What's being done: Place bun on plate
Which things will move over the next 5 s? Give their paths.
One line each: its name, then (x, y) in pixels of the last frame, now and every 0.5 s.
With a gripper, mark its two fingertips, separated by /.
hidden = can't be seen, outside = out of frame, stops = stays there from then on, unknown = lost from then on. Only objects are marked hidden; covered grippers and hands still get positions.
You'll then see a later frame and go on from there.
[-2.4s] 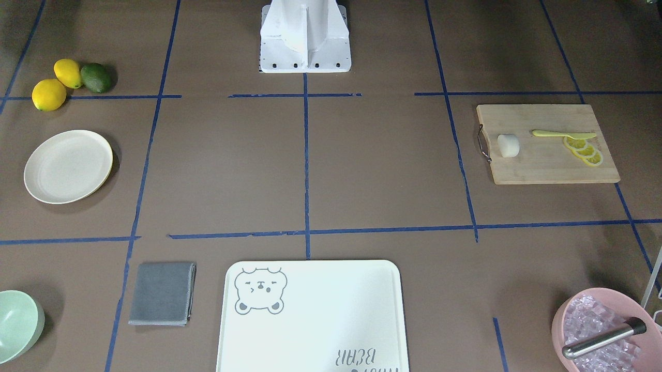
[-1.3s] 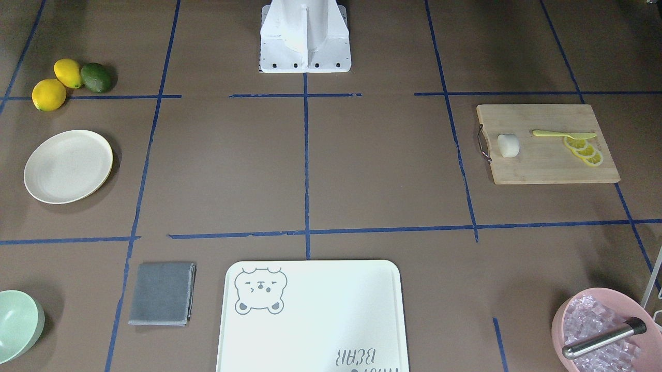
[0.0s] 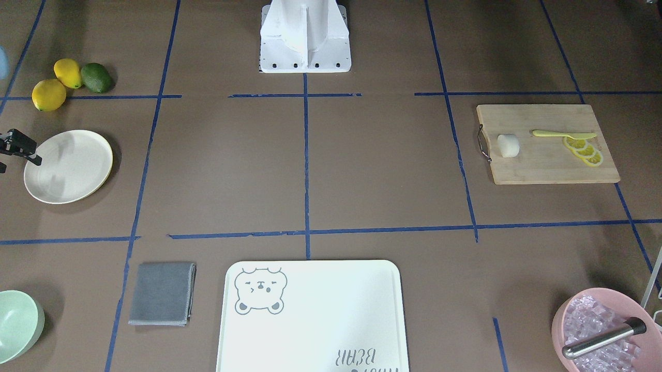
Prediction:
round white plate: (68, 166) (74, 168) (83, 170) (155, 184) (234, 186) (304, 172) (311, 170) (319, 167) stops
robot's right gripper: (41, 169)/(11, 176) (39, 172)/(21, 176) (40, 176)/(39, 177) (95, 189)/(94, 189) (198, 188)/(197, 188) (276, 168)/(275, 168) (278, 168)/(272, 169) (232, 185)/(200, 188) (93, 188)/(45, 199) outside outside

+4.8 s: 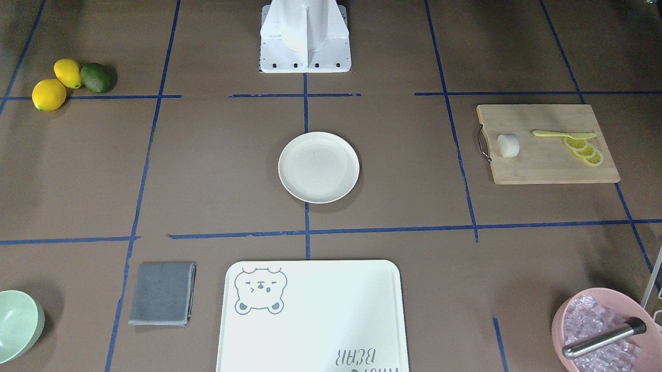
small white bun: (508, 146) (508, 146) (508, 146) (508, 146) (508, 146) (509, 146) (502, 146) (435, 142) (385, 143) (356, 151) (327, 159)
robot's left gripper: outside outside/(649, 137) (608, 154)/(572, 143) (550, 150)/(515, 145) (534, 149)/(500, 145) (524, 149)/(500, 146) (503, 146)/(492, 145) (436, 142)/(424, 141) (349, 143)/(337, 143) (324, 155)/(311, 155) (332, 155)/(302, 156)

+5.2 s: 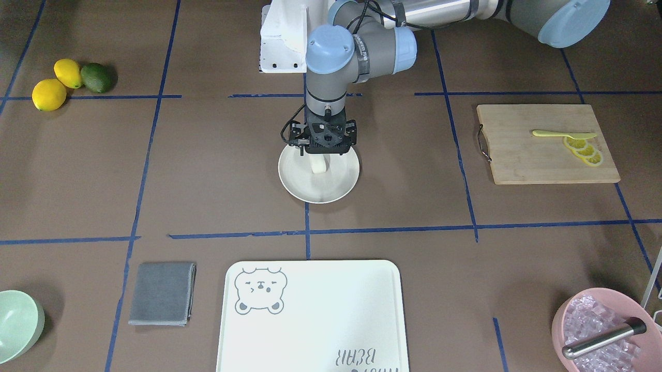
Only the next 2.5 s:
robot's left gripper: (340, 151)/(305, 152) (427, 132)/(387, 126) (601, 128)/(555, 116) outside outside outside

